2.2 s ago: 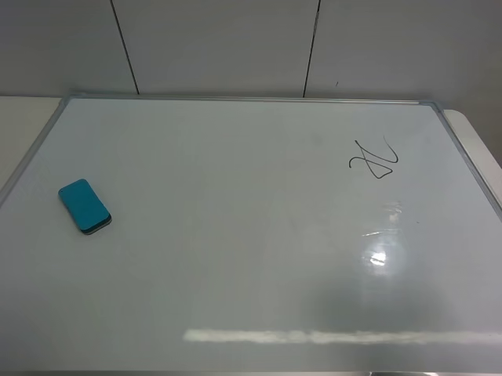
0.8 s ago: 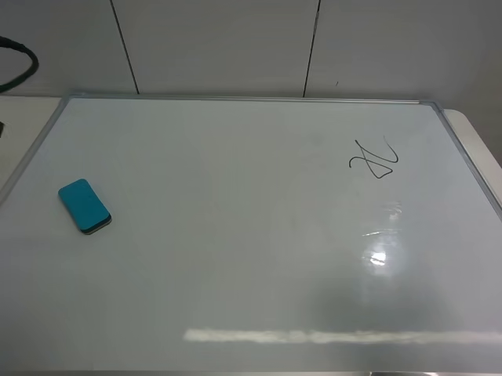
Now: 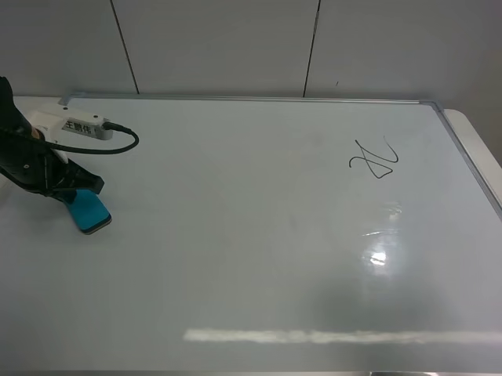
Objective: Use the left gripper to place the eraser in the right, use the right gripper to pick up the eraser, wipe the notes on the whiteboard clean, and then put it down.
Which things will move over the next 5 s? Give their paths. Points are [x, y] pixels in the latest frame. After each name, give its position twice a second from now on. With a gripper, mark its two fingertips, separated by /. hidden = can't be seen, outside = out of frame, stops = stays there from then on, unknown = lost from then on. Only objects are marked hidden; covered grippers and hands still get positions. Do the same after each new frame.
teal whiteboard eraser: [85, 207] [85, 205] [116, 200] [206, 206] [279, 211] [299, 208] [318, 205] [333, 202] stops
left gripper: [67, 203]/[93, 192] [72, 207]/[96, 197] [103, 201]/[128, 193] [193, 209]/[219, 200] [263, 211]/[293, 202] [273, 190]/[315, 190] [283, 170]/[337, 177] [282, 141]/[348, 156] [243, 79]/[315, 103] outside outside

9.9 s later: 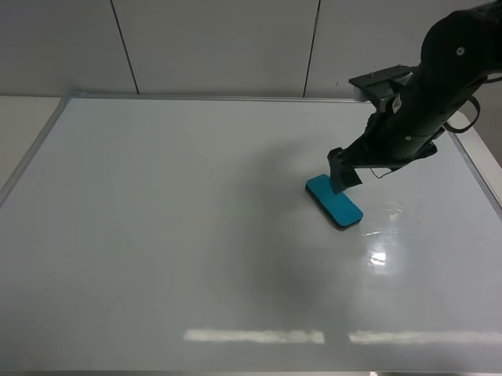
teal whiteboard eraser: [333, 202] [333, 202] [333, 202] [333, 202] [334, 202] [335, 195] [337, 168] [348, 171] [382, 168] [413, 164] [409, 161]
right gripper: [336, 193]/[391, 171] [318, 202]/[371, 184] [308, 208]/[359, 190] [305, 210]/[356, 192] [308, 209]/[353, 193] [318, 197]/[345, 187] [321, 168]/[349, 160] [333, 172]/[360, 165] [367, 168]/[395, 164] [399, 162]/[427, 161] [395, 160]/[423, 158]

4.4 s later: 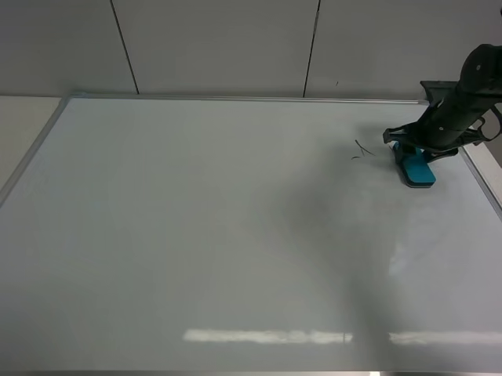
teal whiteboard eraser: [413, 164] [410, 162] [407, 159] [395, 157] [349, 157] [364, 154] [398, 150] [353, 147] [359, 145] [403, 143] [344, 145]
right gripper: [399, 163]/[428, 161] [396, 160]/[424, 159] [393, 157]/[421, 156] [381, 155]/[409, 154] [335, 156]/[362, 153] [350, 153]/[377, 150] [384, 149]/[411, 147] [338, 146]/[365, 144] [345, 144]/[372, 142] [389, 141]/[416, 140] [329, 145]/[356, 141]

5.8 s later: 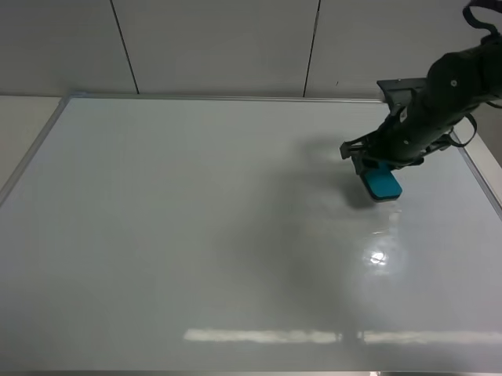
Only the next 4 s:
teal whiteboard eraser: [376, 175] [432, 221] [437, 228] [432, 232] stops
right gripper: [358, 174]/[391, 169] [411, 216]/[448, 215] [412, 223]/[457, 221] [398, 220]/[467, 218] [454, 138]/[488, 139] outside outside outside outside

